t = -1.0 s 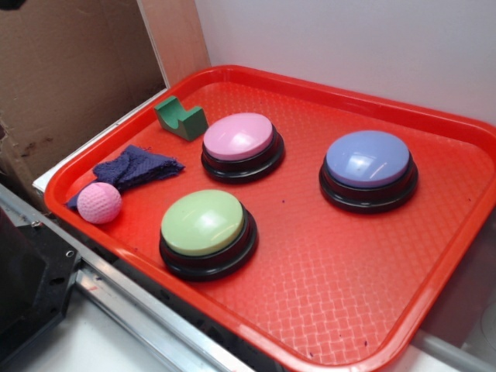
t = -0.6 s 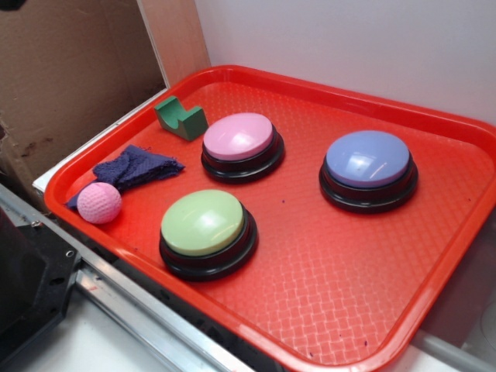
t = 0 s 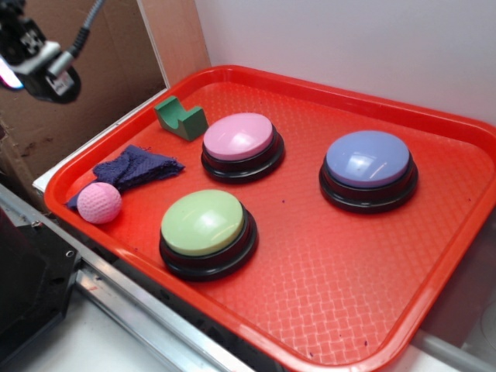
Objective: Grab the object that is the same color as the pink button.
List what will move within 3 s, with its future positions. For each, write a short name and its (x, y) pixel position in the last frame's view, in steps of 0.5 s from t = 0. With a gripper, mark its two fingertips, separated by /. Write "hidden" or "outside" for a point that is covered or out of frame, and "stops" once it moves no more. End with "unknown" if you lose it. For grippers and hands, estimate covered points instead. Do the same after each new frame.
pink crocheted ball: (99, 203) (99, 203) (99, 203) (100, 203) (106, 200) (103, 185) (82, 130)
robot's right gripper: (26, 77)/(68, 83) (60, 132)/(104, 139) (79, 165)/(122, 177) (92, 185)/(129, 203) (110, 189)/(138, 202) (115, 184)/(137, 192) (93, 126)/(117, 127)

